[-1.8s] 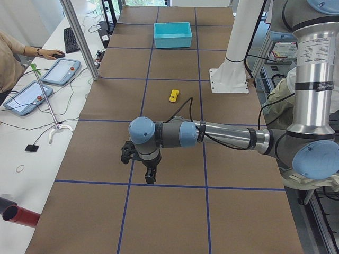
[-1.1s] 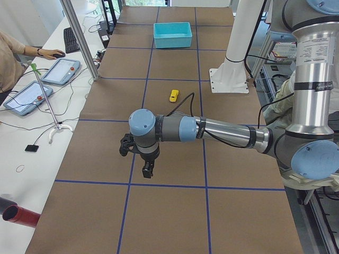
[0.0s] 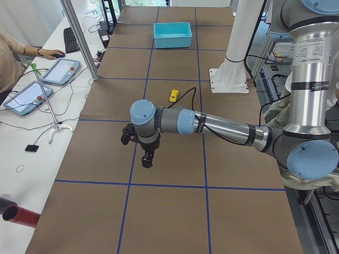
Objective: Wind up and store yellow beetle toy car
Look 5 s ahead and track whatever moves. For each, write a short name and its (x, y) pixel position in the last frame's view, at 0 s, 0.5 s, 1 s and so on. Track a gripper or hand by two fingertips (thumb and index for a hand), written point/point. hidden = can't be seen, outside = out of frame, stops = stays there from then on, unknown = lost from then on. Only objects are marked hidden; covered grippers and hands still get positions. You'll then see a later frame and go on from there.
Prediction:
hand on the left: (56, 59)/(64, 56) (60, 52)/(67, 48) (63, 45)/(69, 41) (67, 39)/(71, 34) (70, 34)/(73, 30) (69, 34)/(73, 31) (51, 44)/(53, 43) (32, 53)/(34, 56) outside outside outside
robot's left gripper: (148, 151)/(156, 136) (145, 115)/(157, 105) (160, 88)/(173, 82) (167, 75)/(180, 70) (172, 77)/(185, 75) (169, 82)/(181, 84) (167, 87)/(180, 88) (167, 88)/(179, 90) (170, 90)/(182, 92) (169, 92)/(180, 94) (169, 92)/(178, 94)

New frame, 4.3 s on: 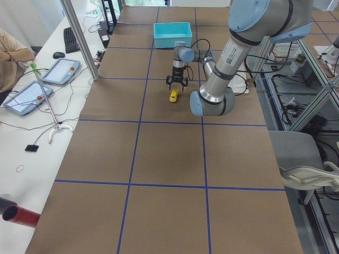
yellow beetle toy car: (174, 96) (173, 96) (171, 95) (170, 95) (165, 98) (159, 101) (160, 105) (161, 108) (161, 111) (162, 114) (161, 116)
robot's left gripper: (170, 91)/(182, 93) (169, 92)/(179, 94) (171, 92)/(177, 93) (168, 92)/(175, 93) (161, 95)/(168, 96) (156, 97)/(164, 98) (158, 101)/(165, 102) (158, 104)/(165, 105) (159, 108)/(166, 109) (159, 110)/(166, 111) (158, 112)/(165, 113)

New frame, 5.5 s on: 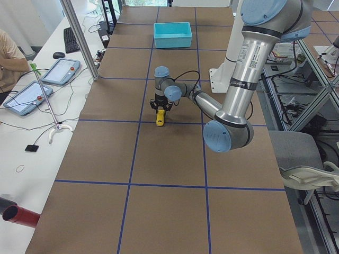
yellow beetle toy car: (160, 117) (160, 119) (159, 121) (160, 123) (160, 125) (160, 128) (160, 131) (159, 134) (159, 137) (159, 139) (159, 142)
robot's left gripper: (158, 113)/(165, 114) (157, 115)/(164, 116) (157, 117)/(164, 118) (157, 119)/(164, 119) (157, 122)/(164, 123) (157, 124)/(165, 125) (157, 127)/(165, 128) (157, 130)/(164, 131) (157, 132)/(164, 133) (157, 135)/(164, 136) (157, 137)/(164, 138)

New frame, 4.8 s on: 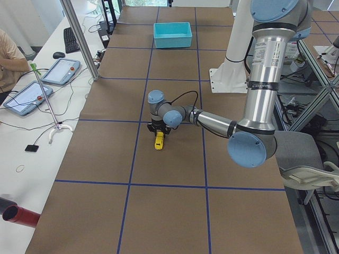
yellow beetle toy car: (159, 141) (159, 144) (158, 147) (158, 149) (160, 142) (168, 107) (175, 72) (179, 55) (180, 51) stops
robot's left gripper: (157, 136)/(164, 137) (157, 139)/(164, 141) (156, 143)/(163, 145) (156, 145)/(163, 146) (152, 143)/(166, 145) (150, 143)/(165, 146) (144, 144)/(160, 143) (140, 146)/(150, 135) (139, 154)/(142, 140) (131, 171)/(138, 155) (132, 179)/(138, 162)
robot's right gripper: (170, 9)/(172, 5) (170, 9)/(172, 5) (170, 10)/(172, 5) (170, 10)/(172, 5) (170, 10)/(172, 5) (170, 10)/(172, 5) (170, 10)/(172, 5) (170, 9)/(171, 5) (163, 6)/(164, 2) (160, 8)/(159, 3) (170, 19)/(163, 16)

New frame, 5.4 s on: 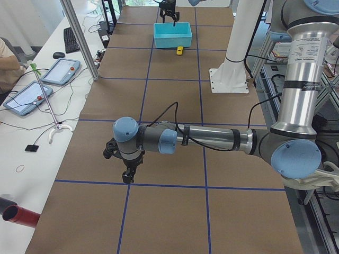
yellow beetle toy car: (180, 51) (180, 51) (180, 51) (180, 51) (180, 51) (179, 49) (175, 43) (172, 37) (174, 26) (174, 27) (174, 32)
robot's left gripper: (132, 181)/(141, 163) (137, 180)/(145, 163) (141, 180)/(148, 162) (145, 184)/(152, 166) (146, 183)/(152, 165) (149, 183)/(154, 165) (150, 185)/(155, 166) (150, 187)/(154, 167) stops
robot's right gripper: (174, 29)/(164, 27) (180, 43)/(170, 42) (184, 48)/(174, 47) (183, 50)/(173, 50) (183, 51)/(174, 51) (184, 53)/(175, 52) (183, 51)/(178, 51) (175, 41)/(170, 41) (177, 27)/(172, 27) (175, 29)/(170, 30) (175, 35)/(170, 36)

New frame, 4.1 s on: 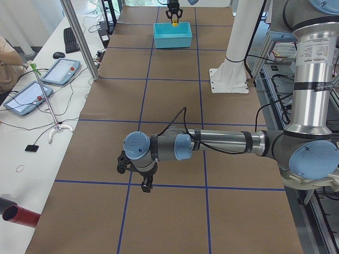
yellow beetle toy car: (175, 23) (174, 28) (174, 33) (173, 37) stops
robot's right gripper: (178, 26)/(172, 26) (174, 32)/(169, 32) (175, 36)/(170, 37) (177, 36)/(170, 38) (172, 25)/(162, 24) (164, 9)/(159, 6) (164, 2)/outside (163, 3)/outside (161, 7)/(163, 4) (162, 9)/(164, 6) (163, 10)/(165, 6)

